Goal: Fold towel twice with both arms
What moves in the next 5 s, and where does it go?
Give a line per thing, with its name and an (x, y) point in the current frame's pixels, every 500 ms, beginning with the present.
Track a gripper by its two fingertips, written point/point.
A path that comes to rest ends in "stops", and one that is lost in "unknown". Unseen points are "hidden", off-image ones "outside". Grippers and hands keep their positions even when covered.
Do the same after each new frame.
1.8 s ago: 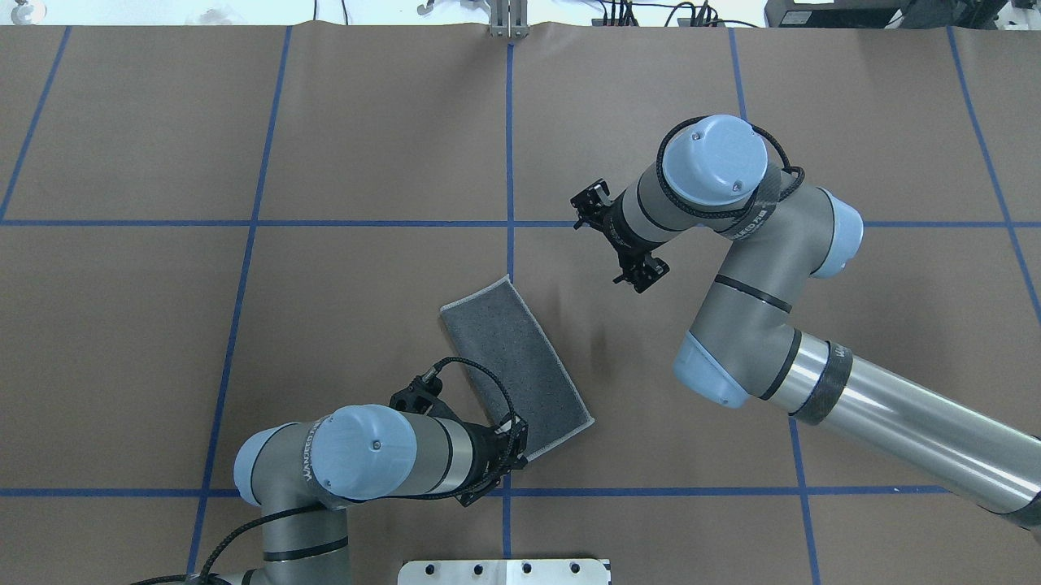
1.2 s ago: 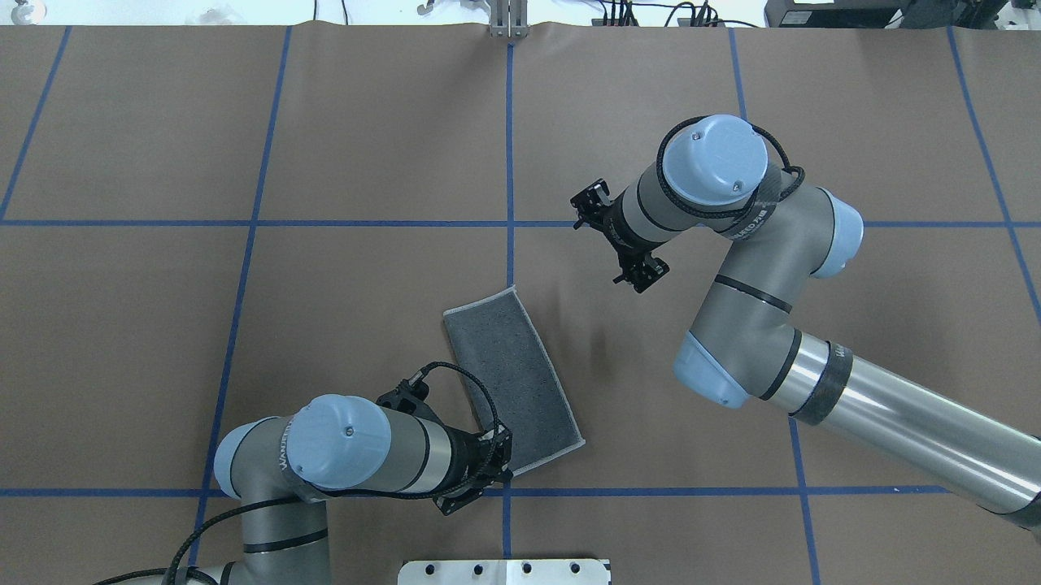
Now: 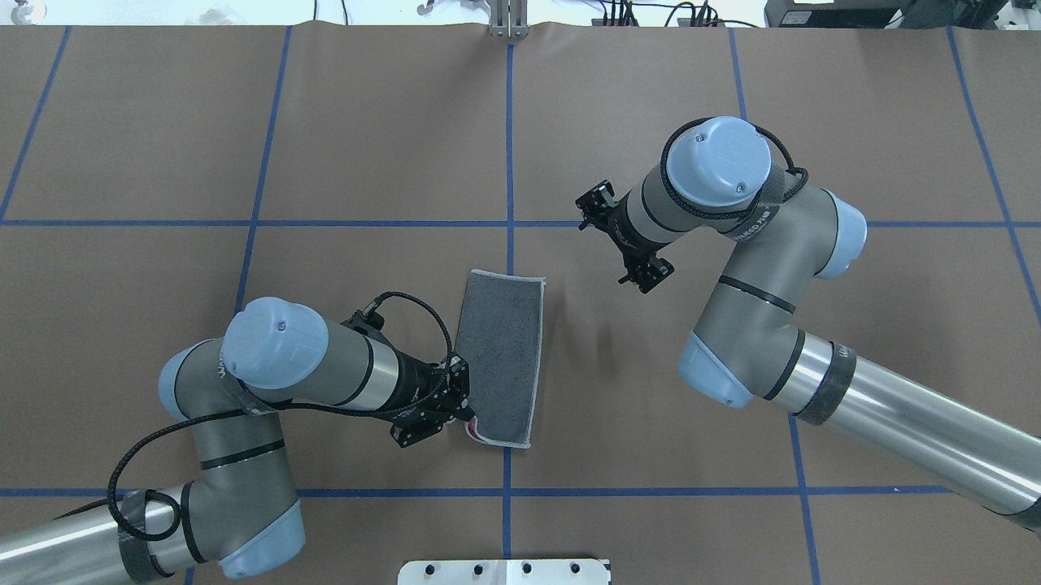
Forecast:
grey towel with pink inner side: (499, 357) (502, 346) (504, 332) (503, 317) (507, 305) (513, 295) (514, 287) stops
robot's left gripper: (469, 413)/(470, 413) (466, 385)/(466, 384) (488, 345)/(488, 344) (488, 294)/(488, 294) (500, 270)/(500, 269) (515, 256)/(515, 256) (519, 239)/(519, 239) (520, 234)/(520, 233) (518, 228)/(526, 217) (499, 236)/(529, 186) (490, 254)/(521, 204)
robot's right gripper: (587, 228)/(623, 277) (601, 226)/(637, 274) (622, 225)/(659, 272) (630, 222)/(668, 269) (632, 222)/(670, 268) (637, 223)/(674, 270) (639, 224)/(677, 271) (640, 224)/(678, 271) (640, 225)/(678, 271) (635, 225)/(673, 271) (623, 224)/(661, 271)

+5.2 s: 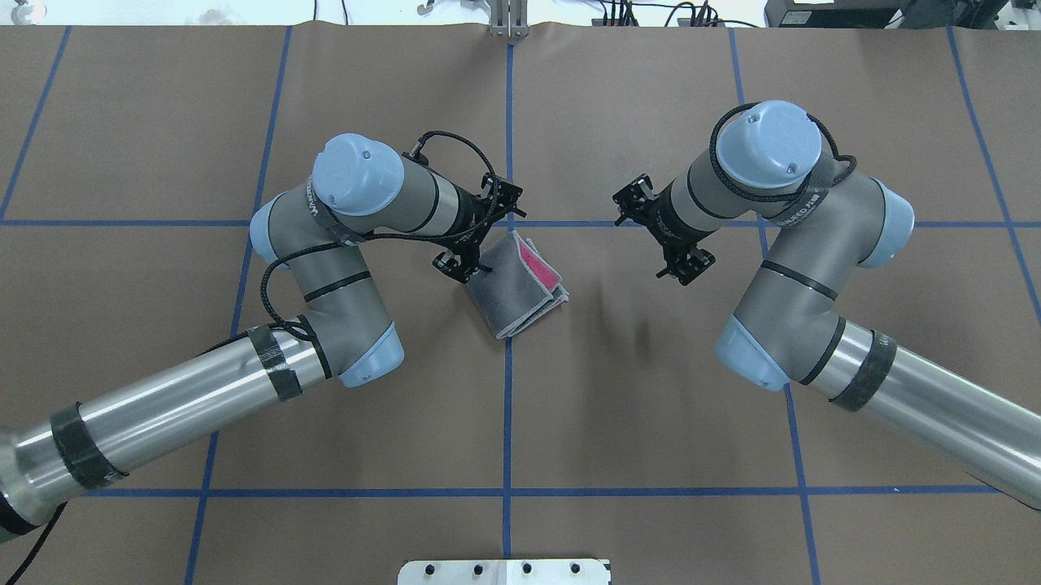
robot's left gripper: (489, 266)/(520, 216) (485, 275)/(516, 227) (488, 263)/(519, 213) (458, 228)/(491, 173) (397, 211)/(429, 154) (386, 209)/(418, 152) stops
robot's right gripper: (622, 225)/(660, 271) (621, 226)/(659, 272) (608, 227)/(647, 274) (564, 251)/(605, 295) (531, 294)/(577, 325) (533, 308)/(563, 320) (532, 305)/(555, 312) (530, 293)/(553, 299) (525, 284)/(548, 288) (529, 279)/(552, 282) (534, 284)/(557, 286)

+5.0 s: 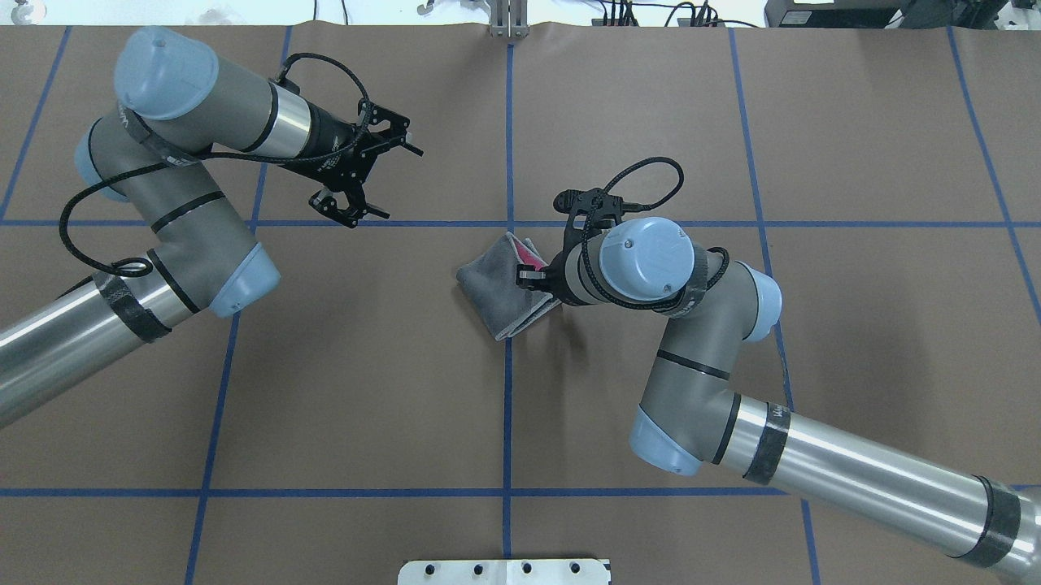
robot's right gripper: (534, 284)/(556, 286) (541, 289)/(564, 291) (540, 289)/(562, 291) (543, 291)/(557, 293) (543, 293)/(555, 294) (542, 296)/(554, 298) (545, 298)/(550, 298) (545, 297)/(546, 297) (550, 288)/(551, 288) (555, 283)/(556, 283) (567, 287)/(568, 287)

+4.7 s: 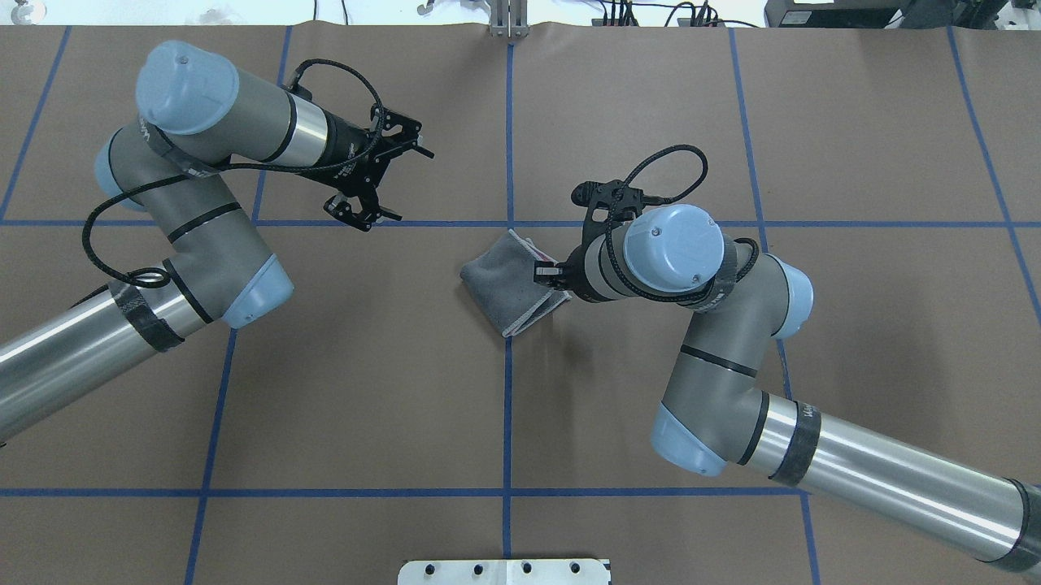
grey towel with pink inner side: (514, 283) (520, 284) (526, 285) (535, 288) (545, 291) stops
robot's left gripper: (399, 214)/(428, 158) (399, 214)/(429, 158) (400, 214)/(430, 157) (401, 213)/(430, 157) (401, 213)/(430, 157) (420, 221)/(450, 165) (489, 234)/(518, 178) (512, 262)/(542, 212) (512, 276)/(545, 233) stops
robot's right gripper: (559, 284)/(560, 284) (569, 289)/(570, 289) (573, 291)/(574, 291) (582, 294)/(583, 294) (593, 302)/(594, 302) (594, 313)/(628, 317) (649, 264)/(705, 278) (687, 237)/(743, 256) (692, 235)/(748, 254) (700, 236)/(756, 255) (702, 236)/(757, 255)

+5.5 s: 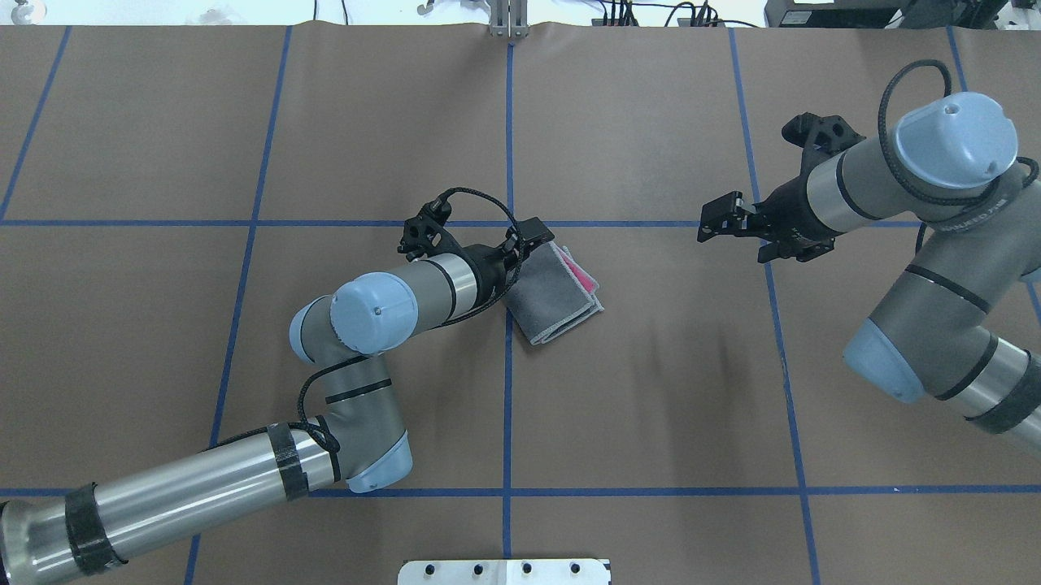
robot's left gripper: (515, 273)/(549, 234) (517, 274)/(551, 235) (517, 277)/(550, 239) (524, 278)/(557, 239) (530, 285)/(564, 246) (526, 292)/(560, 254) (530, 287)/(565, 247) (434, 248)/(472, 205) (228, 199)/(278, 176) (50, 157)/(116, 163) outside
robot's right gripper: (702, 237)/(757, 256) (701, 237)/(757, 256) (700, 236)/(756, 255) (701, 236)/(756, 255) (701, 238)/(757, 257) (702, 238)/(758, 257) (705, 236)/(760, 255) (749, 219)/(805, 237) (843, 194)/(903, 200) (935, 179)/(999, 173) (1025, 177)/outside

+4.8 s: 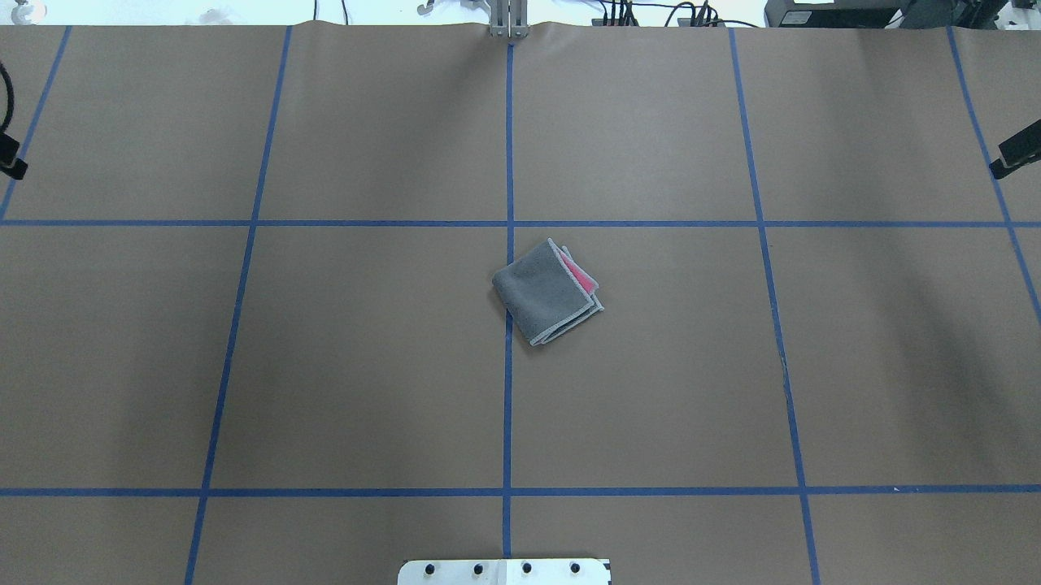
robot's left gripper: outside/(15, 177) outside outside outside outside outside outside outside stops
robot's right gripper: (998, 174)/outside outside outside outside stops

